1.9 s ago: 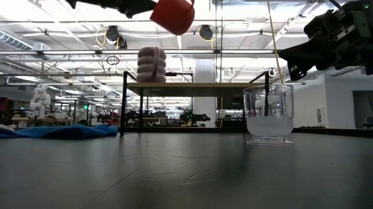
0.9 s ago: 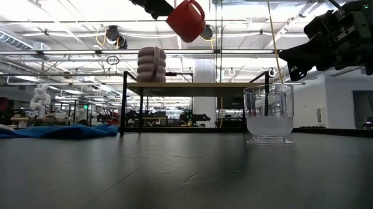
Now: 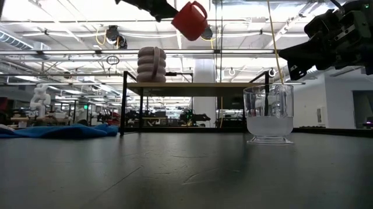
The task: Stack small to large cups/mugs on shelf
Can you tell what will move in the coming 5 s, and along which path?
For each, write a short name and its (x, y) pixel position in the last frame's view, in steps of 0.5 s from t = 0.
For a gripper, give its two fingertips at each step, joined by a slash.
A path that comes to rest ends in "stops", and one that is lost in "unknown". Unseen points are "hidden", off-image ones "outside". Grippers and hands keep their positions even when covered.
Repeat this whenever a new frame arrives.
red mug: (191, 21) (202, 30) (194, 42) (190, 49) (190, 53) (194, 54) (205, 41) (201, 34) (192, 47) (188, 60) (186, 68)
left gripper: (184, 16)/(182, 14) (196, 24)/(195, 23) (189, 35)/(187, 34) (186, 41)/(184, 40) (186, 45)/(185, 43) (190, 45)/(189, 44) (200, 34)/(198, 32) (195, 28)/(194, 26) (186, 40)/(185, 38) (183, 52)/(182, 51) (182, 59)/(181, 58)

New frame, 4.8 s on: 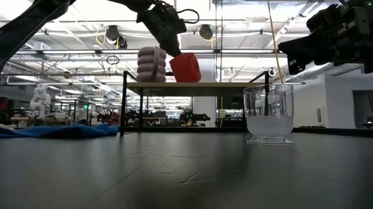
red mug: (185, 69) (186, 68) (185, 68) (181, 68) (183, 67) (185, 67) (186, 68) (186, 68) (192, 69) (199, 70) (204, 72)
left gripper: (181, 60)/(180, 59) (183, 59)/(182, 58) (183, 58)/(182, 57) (179, 59)/(178, 57) (180, 58)/(178, 57) (182, 58)/(181, 57) (184, 59)/(183, 57) (184, 59)/(183, 57) (186, 62)/(186, 61) (188, 66)/(189, 64) (189, 68)/(191, 67)

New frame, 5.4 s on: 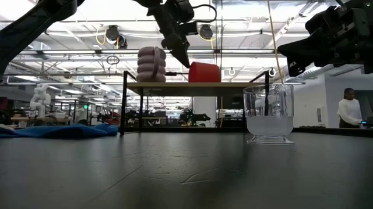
left gripper: (189, 69)/(191, 67) (189, 67)/(191, 66) (191, 58)/(193, 57) (198, 53)/(202, 45) (193, 57)/(196, 52) (188, 60)/(192, 55) (187, 62)/(192, 56) (189, 64)/(194, 56) (190, 66)/(196, 55) (192, 68)/(199, 58) (194, 72)/(203, 63)

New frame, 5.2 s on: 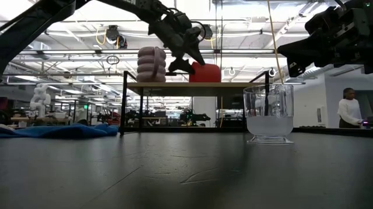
red mug: (205, 73) (203, 74) (194, 71) (188, 63) (191, 60) (195, 58) (194, 63) (195, 62) (188, 69) (194, 69) (196, 65)
left gripper: (195, 74)/(205, 65) (199, 71)/(202, 72) (185, 70)/(186, 70) (179, 60)/(181, 60) (179, 60)/(181, 61) (180, 59)/(182, 60) (179, 65)/(181, 64) (178, 63)/(181, 62) (173, 70)/(175, 69) (178, 70)/(181, 69) (180, 67)/(183, 66)

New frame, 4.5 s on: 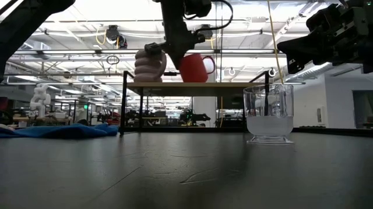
red mug: (194, 69) (196, 65) (199, 62) (198, 63) (192, 13) hidden (187, 0) (189, 13) (192, 35) (197, 47) (196, 53)
left gripper: (178, 70)/(181, 69) (180, 67)/(183, 66) (182, 64)/(185, 63) (180, 66)/(183, 64) (175, 15)/(178, 14) outside (174, 6)/(177, 5) (175, 18)/(178, 17) (177, 40)/(180, 38) (180, 51)/(183, 50) (179, 56)/(182, 55)

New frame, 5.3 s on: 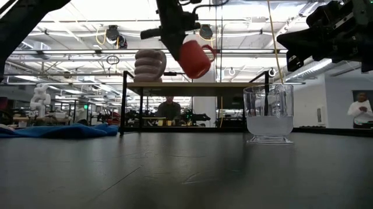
red mug: (195, 59) (194, 64) (196, 65) (196, 66) (196, 67) (195, 62) (194, 57) (187, 54) (168, 62) (139, 72) (119, 91)
left gripper: (177, 61)/(180, 60) (176, 66)/(179, 64) (178, 67)/(181, 66) (179, 68)/(182, 66) (179, 68)/(182, 67) (176, 63)/(179, 61) (174, 59)/(178, 57) (164, 54)/(168, 53) (140, 60)/(145, 59) (109, 72)/(114, 70) (89, 90)/(95, 88)

